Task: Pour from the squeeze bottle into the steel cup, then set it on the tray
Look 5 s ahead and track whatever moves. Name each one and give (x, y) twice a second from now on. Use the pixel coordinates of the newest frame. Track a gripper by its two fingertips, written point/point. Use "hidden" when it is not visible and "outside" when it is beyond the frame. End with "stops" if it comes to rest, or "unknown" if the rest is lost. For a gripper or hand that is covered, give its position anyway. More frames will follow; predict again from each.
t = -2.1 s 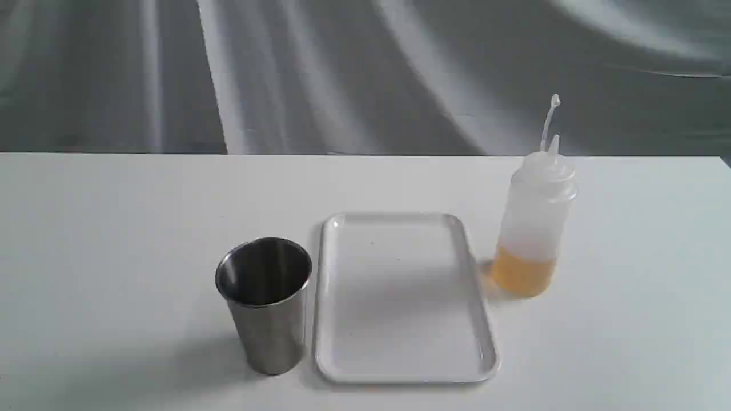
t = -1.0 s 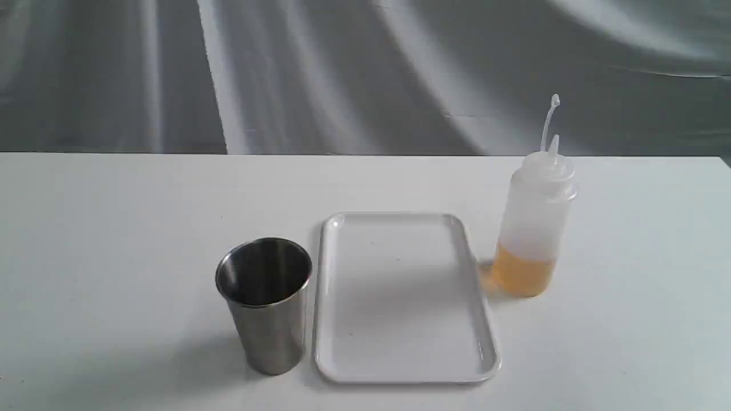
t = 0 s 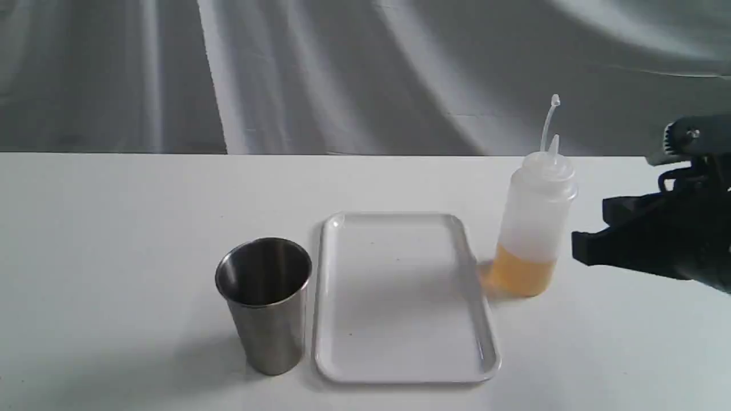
translucent squeeze bottle with amber liquid: (535, 225) (535, 225) (535, 225) (535, 225) (535, 225) (535, 225) (535, 225) (545, 207) (559, 176) (508, 177) (439, 186)
robot's right gripper: (612, 209)/(612, 209) (581, 253)/(581, 253) (555, 262)/(597, 255) (532, 252)/(618, 240) (526, 246)/(611, 235) (507, 231)/(586, 224) (499, 217)/(576, 212) (511, 216)/(565, 214) (521, 182)/(579, 181) (460, 112)/(518, 81) (370, 156)/(414, 98)

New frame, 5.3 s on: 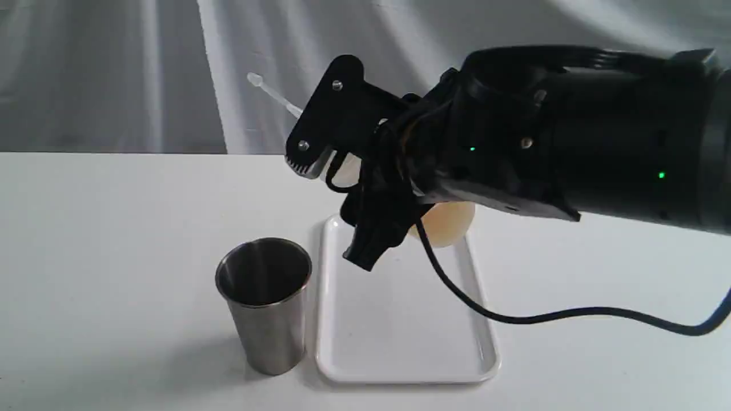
translucent squeeze bottle with amber liquid: (399, 191) (390, 194) (383, 199) (393, 181) (388, 182) (387, 180) (393, 174) (392, 170) (392, 168) (391, 163) (389, 157)
robot's right gripper: (362, 204)/(396, 141) (371, 211)/(392, 144) (357, 230)/(367, 163) (379, 208)/(383, 142) (371, 220)/(370, 154) (377, 215)/(366, 150) (389, 210)/(366, 147) (389, 206)/(364, 145) (389, 206)/(364, 144) (387, 198)/(361, 137) (394, 185)/(354, 130)

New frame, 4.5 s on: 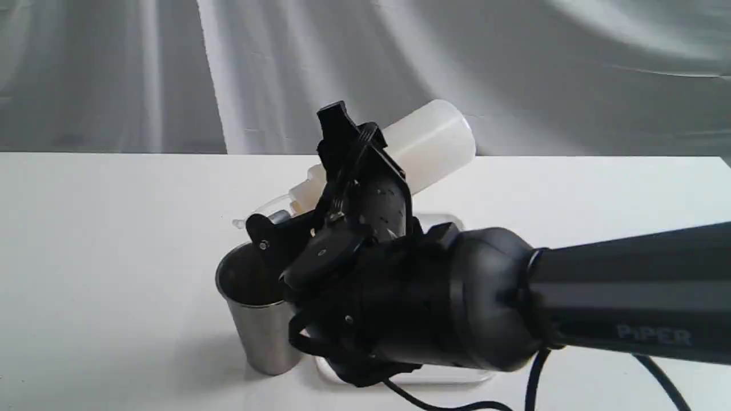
translucent squeeze bottle with amber liquid: (391, 163) (389, 157) (386, 151) (393, 159) (396, 175) (415, 166) (437, 151) (437, 175) (432, 200) (417, 185) (385, 152)
robot's right gripper: (387, 198)/(361, 137) (394, 185)/(354, 130) (394, 181)/(351, 130) (389, 193)/(365, 131) (370, 201)/(395, 141) (364, 187)/(415, 143) (409, 129)/(478, 100) (399, 161)/(467, 148) (395, 191)/(457, 174) (391, 175)/(452, 159) (352, 160)/(406, 131)

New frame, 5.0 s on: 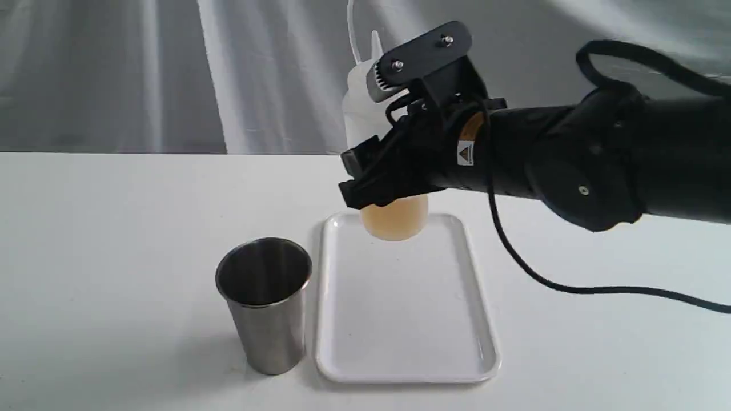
translucent squeeze bottle with amber liquid: (385, 152) (373, 205) (375, 236) (379, 244) (380, 247) (384, 249) stops
robot's right gripper: (352, 160)/(406, 131) (342, 212)/(390, 183) (343, 241)/(390, 214) (349, 251)/(396, 224) (349, 251)/(396, 224) (349, 251)/(396, 224) (340, 251)/(403, 215) (337, 170)/(409, 135) (404, 78)/(500, 28) (645, 94)/(656, 88) (686, 140)/(686, 140)

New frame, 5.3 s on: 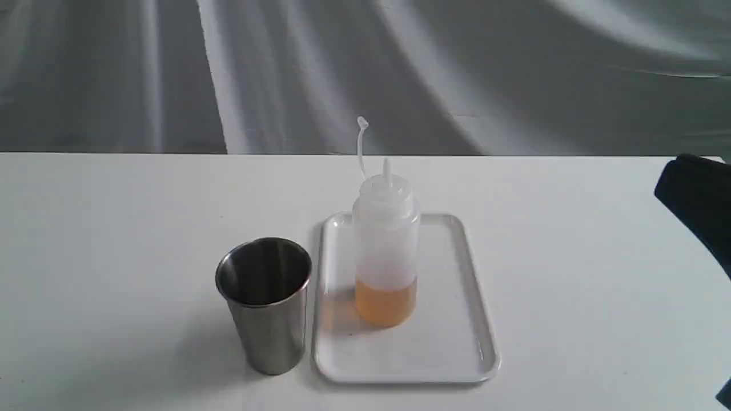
robot's right gripper: (668, 174)/(668, 174) outside outside outside outside outside outside stops

